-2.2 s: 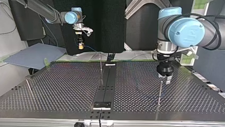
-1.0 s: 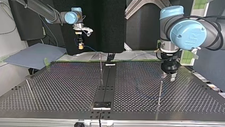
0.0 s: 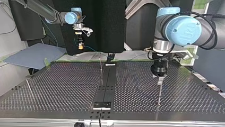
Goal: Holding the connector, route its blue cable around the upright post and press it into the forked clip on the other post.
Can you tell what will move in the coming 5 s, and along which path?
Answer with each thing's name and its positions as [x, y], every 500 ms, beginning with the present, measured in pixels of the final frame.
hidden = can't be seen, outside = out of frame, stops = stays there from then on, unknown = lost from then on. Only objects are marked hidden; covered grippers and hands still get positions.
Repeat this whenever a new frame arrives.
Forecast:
robot's left gripper: [157, 80] [142, 84] [129, 84] [137, 82] [134, 82] [138, 87] [137, 89] [138, 89] [138, 86] [137, 83] [136, 79]

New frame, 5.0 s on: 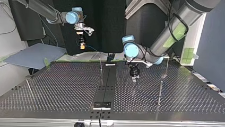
robot's left gripper: [136, 79] [135, 77] [135, 74] [134, 74] [135, 71] [135, 69] [133, 65] [127, 64] [124, 62] [119, 60] [114, 58]

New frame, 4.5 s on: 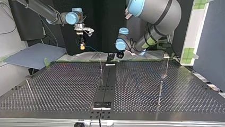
robot's left gripper: [119, 60] [114, 58] [114, 58] [114, 56] [110, 53] [109, 54] [108, 56] [108, 58] [108, 60] [111, 60] [112, 59]

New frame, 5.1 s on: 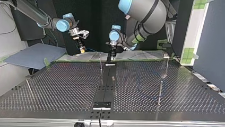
robot's left gripper: [112, 59] [110, 55] [110, 54] [108, 57] [109, 58] [109, 57] [110, 58] [109, 62] [109, 64] [110, 66] [110, 66]
robot's right gripper: [83, 50] [83, 50] [79, 51] [78, 52] [78, 53] [78, 51] [77, 51] [77, 54] [76, 57] stops

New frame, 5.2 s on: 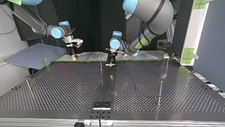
robot's left gripper: [111, 65] [112, 64] [110, 56] [106, 51] [106, 43] [108, 44] [107, 48] [106, 48] [107, 47] [107, 50] [109, 53]
robot's right gripper: [75, 58] [75, 58] [75, 58] [76, 56] [76, 55] [77, 54] [77, 54] [77, 54] [77, 54] [77, 54] [79, 52]

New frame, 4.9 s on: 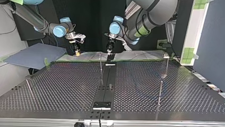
robot's left gripper: [108, 53] [109, 53] [109, 56] [110, 58] [110, 58] [110, 57] [110, 58] [107, 53] [105, 46] [109, 48] [109, 49]

